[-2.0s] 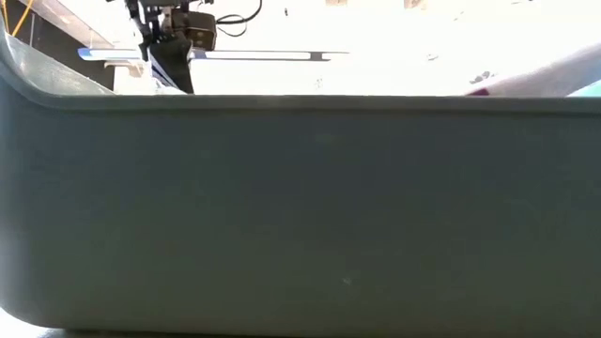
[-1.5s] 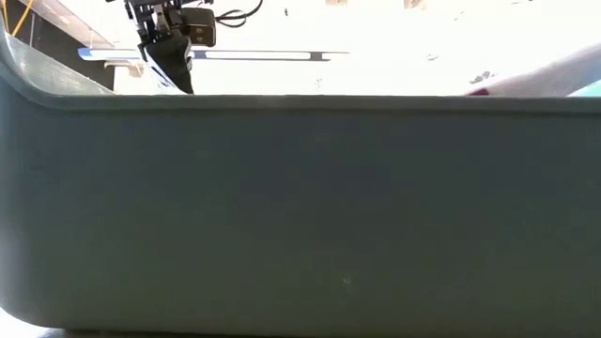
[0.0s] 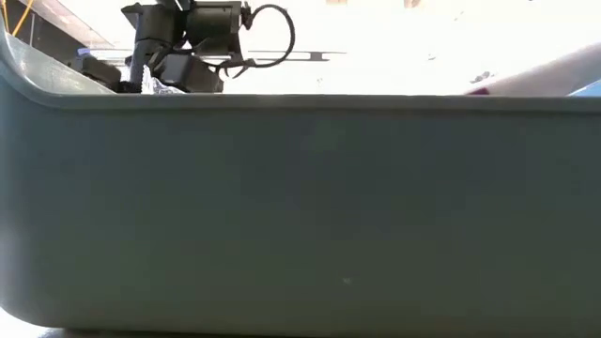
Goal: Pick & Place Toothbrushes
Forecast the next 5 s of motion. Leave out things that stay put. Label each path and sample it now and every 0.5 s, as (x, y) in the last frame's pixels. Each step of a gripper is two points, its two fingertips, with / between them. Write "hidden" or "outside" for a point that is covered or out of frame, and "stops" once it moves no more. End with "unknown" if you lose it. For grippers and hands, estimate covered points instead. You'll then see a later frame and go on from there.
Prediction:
left gripper: (193, 167)/(174, 160) (201, 189)/(184, 180) (209, 207)/(193, 198) (206, 207)/(195, 200) (199, 205)/(193, 201) (195, 201)/(189, 197) (175, 182)/(171, 178) (169, 146)/(166, 143) (203, 106)/(201, 103) (263, 75)/(261, 73) (317, 103)/(314, 101)

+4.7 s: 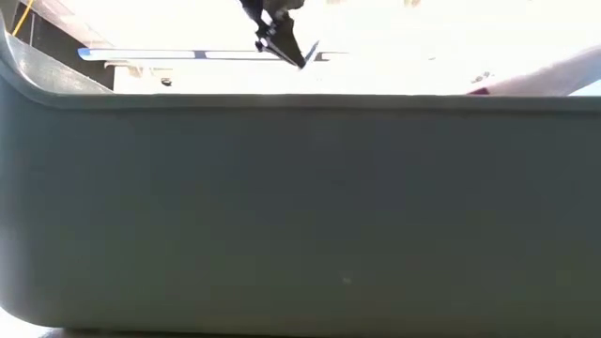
left gripper: (303, 68)/(300, 66) (326, 126)/(322, 124) (325, 156)/(321, 155) (318, 173)/(315, 171) (316, 179)/(313, 177) (316, 179)/(313, 177) (321, 177)/(311, 175) (325, 172)/(312, 169) (331, 156)/(318, 153) (335, 135)/(323, 133) (320, 112)/(312, 110)

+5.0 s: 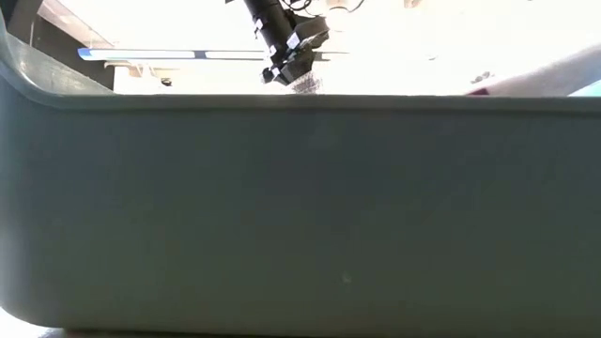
left gripper: (320, 112)/(312, 110) (305, 83)/(298, 85) (285, 67)/(282, 67) (254, 71)/(210, 58) (259, 68)/(213, 57) (258, 48)/(219, 41) (246, 28)/(214, 27) (189, 8)/(162, 26) (116, 20)/(105, 13) (95, 35)/(93, 11) (107, 49)/(106, 57)

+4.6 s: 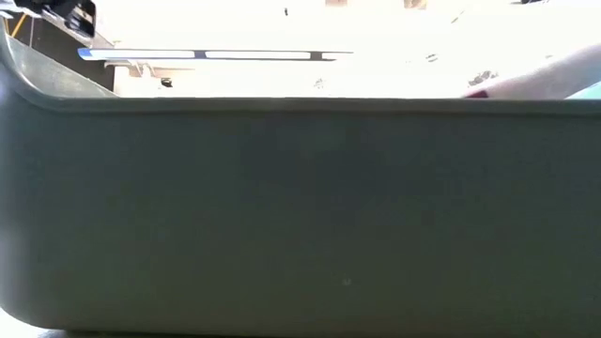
clear bag of dark toothbrushes: hidden hidden hidden hidden hidden (560, 5) (555, 40) (550, 50) stops
left gripper: (93, 38)/(92, 11) (111, 52)/(109, 69) (118, 84)/(115, 111) (118, 85)/(115, 111) (118, 87)/(115, 111) (118, 91)/(115, 113) (115, 97)/(110, 118) (100, 117)/(93, 131) (96, 115)/(89, 130) outside outside

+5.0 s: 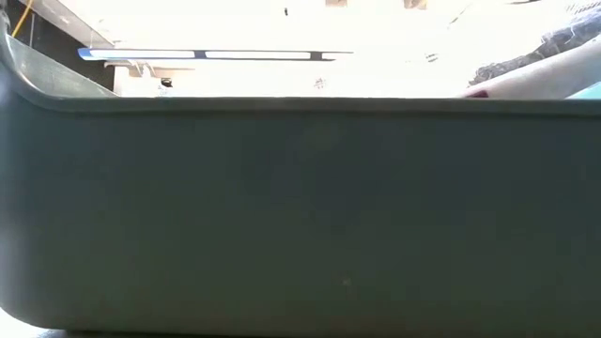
left gripper: outside outside outside (94, 66)/(83, 77) (89, 47)/(108, 55) (101, 62)/(117, 88) (109, 68)/(121, 76) stops

